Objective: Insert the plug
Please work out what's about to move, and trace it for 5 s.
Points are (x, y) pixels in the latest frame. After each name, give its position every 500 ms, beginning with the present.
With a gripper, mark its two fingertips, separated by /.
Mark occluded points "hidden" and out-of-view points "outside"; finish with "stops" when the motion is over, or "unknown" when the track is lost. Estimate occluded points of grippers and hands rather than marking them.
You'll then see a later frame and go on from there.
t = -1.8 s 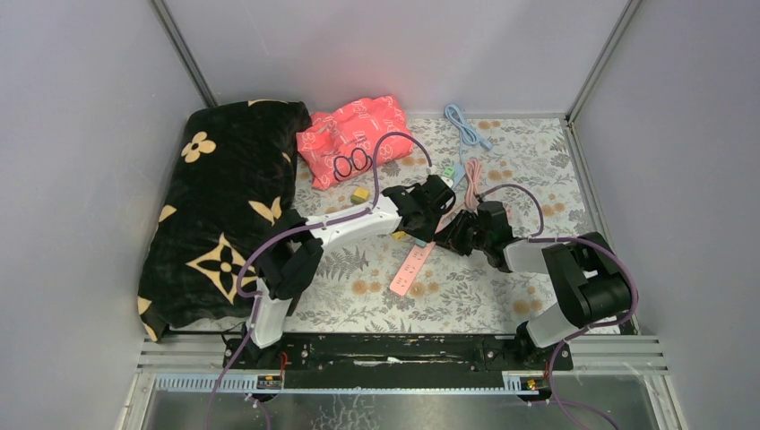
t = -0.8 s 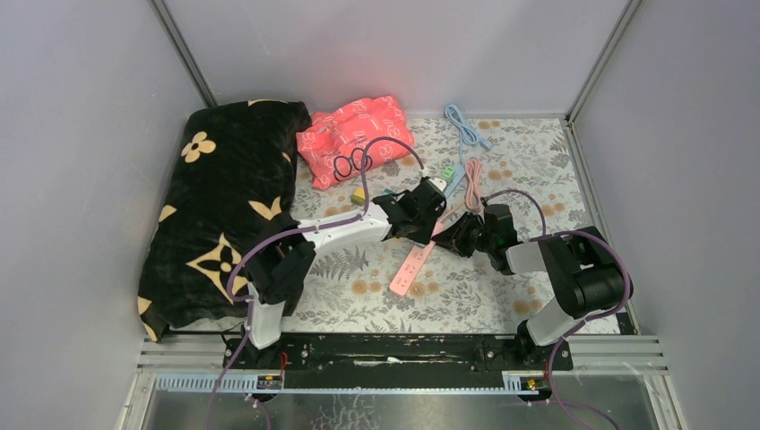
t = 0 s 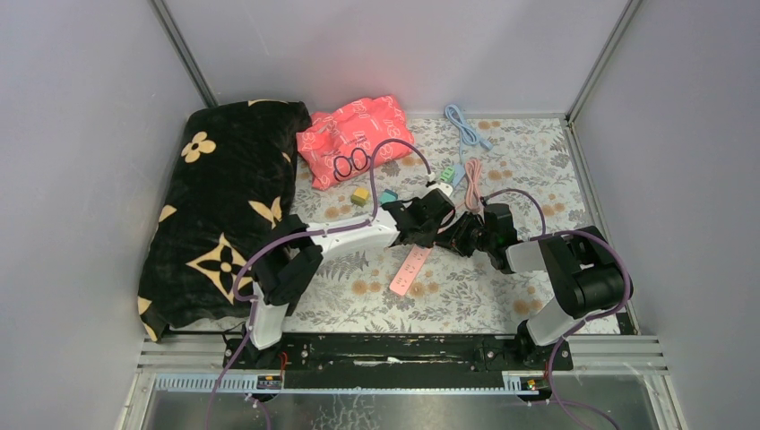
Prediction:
robot's left gripper: (419, 235)/(426, 238) (400, 230)/(426, 238) (365, 212)/(396, 216) (358, 203)/(387, 204) (370, 204)/(393, 207) (376, 199)/(393, 202) (376, 200)/(388, 202) (389, 196)/(402, 201) (395, 223)/(408, 231) (405, 240)/(416, 251) (408, 238)/(419, 250)
robot's right gripper: (433, 239)/(436, 242) (433, 239)/(437, 242) (442, 238)/(455, 245) (461, 229)/(487, 238) (469, 233)/(496, 240) (466, 236)/(493, 243) (460, 239)/(486, 246) (454, 228)/(478, 235) (441, 230)/(461, 238) (426, 222)/(438, 230) (416, 231)/(423, 237)

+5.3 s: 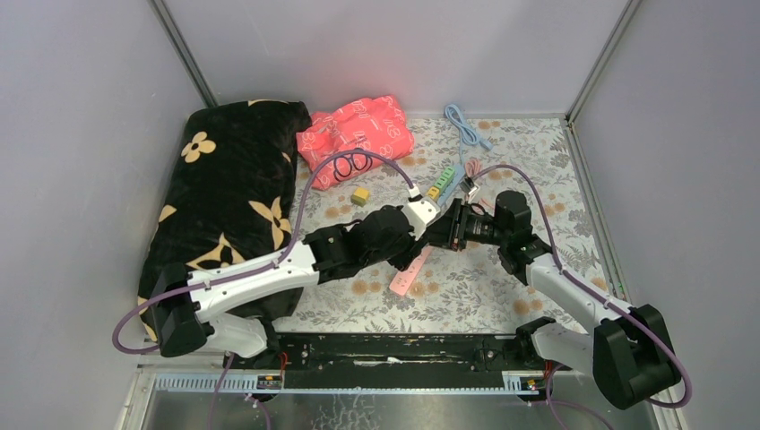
second teal plug: hidden (417, 239) (418, 234) (421, 224) (416, 218) (412, 220) (412, 220) (407, 221) (398, 222) (396, 236) (402, 247)
robot's left gripper: (409, 239)/(420, 251) (394, 233)/(418, 255) (383, 229)/(404, 240) (399, 225)/(409, 227) (406, 220)/(412, 219) (407, 217)/(410, 216) (409, 216)/(411, 215) (402, 220)/(405, 219) (390, 218)/(397, 219) (386, 230)/(394, 231) (400, 239)/(408, 242)
robot's right gripper: (416, 237)/(418, 239) (417, 234)/(419, 236) (422, 229)/(423, 231) (426, 220)/(426, 221) (421, 212)/(420, 214) (417, 214)/(416, 216) (416, 215)/(414, 216) (417, 216)/(416, 218) (419, 229)/(427, 231) (424, 238)/(436, 243) (427, 249)/(438, 255)

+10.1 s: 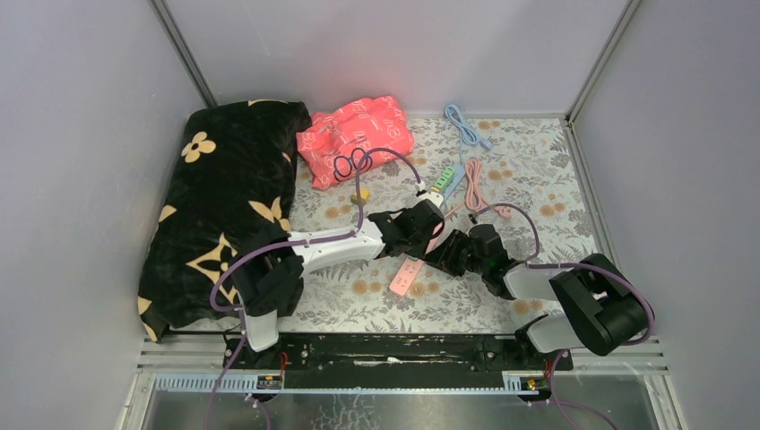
robot's left gripper: (413, 246)/(420, 250) (412, 248)/(420, 251) (412, 248)/(420, 251) (408, 249)/(421, 255) (390, 236)/(416, 245) (370, 241)/(402, 244) (377, 235)/(408, 235) (379, 224)/(409, 221) (376, 226)/(400, 223) (370, 230)/(385, 230) (369, 228)/(382, 230)
robot's right gripper: (423, 257)/(428, 261) (424, 258)/(428, 261) (424, 257)/(428, 261) (424, 257)/(428, 261) (424, 257)/(433, 263) (438, 251)/(459, 260) (456, 241)/(484, 248) (465, 233)/(496, 237) (466, 236)/(497, 239) (461, 236)/(492, 238) (449, 236)/(479, 236)

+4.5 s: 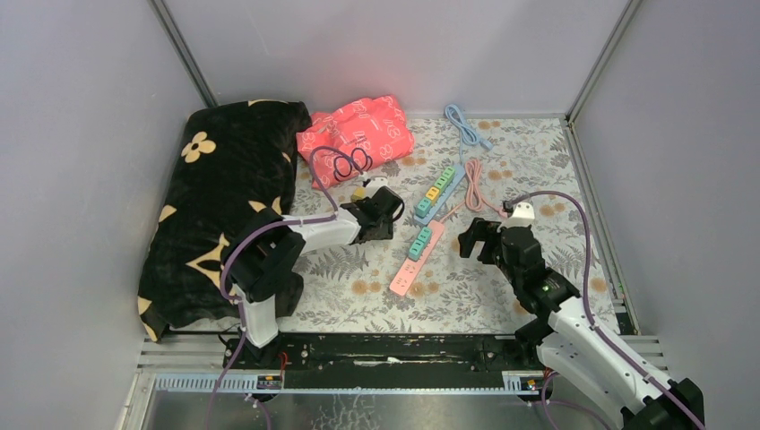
yellow plug: hidden hidden hidden hidden hidden hidden hidden (400, 216) (404, 212) (406, 206) (407, 202)
robot's left gripper: (371, 230)/(385, 230) (369, 227)/(383, 229) (378, 224)/(391, 231) (385, 226)/(397, 236) (388, 227)/(400, 237) (390, 220)/(403, 231) (391, 221)/(403, 231) (384, 216)/(407, 234) (378, 200)/(405, 214) (377, 202)/(397, 205) (394, 202)/(402, 198)
robot's right gripper: (460, 236)/(492, 238) (448, 235)/(478, 235) (423, 223)/(448, 223) (403, 220)/(420, 226) (396, 208)/(408, 215) (395, 216)/(403, 221) (395, 219)/(398, 221) (396, 212)/(399, 215) (408, 205)/(411, 208) (411, 199)/(413, 202) (413, 196)/(413, 199)

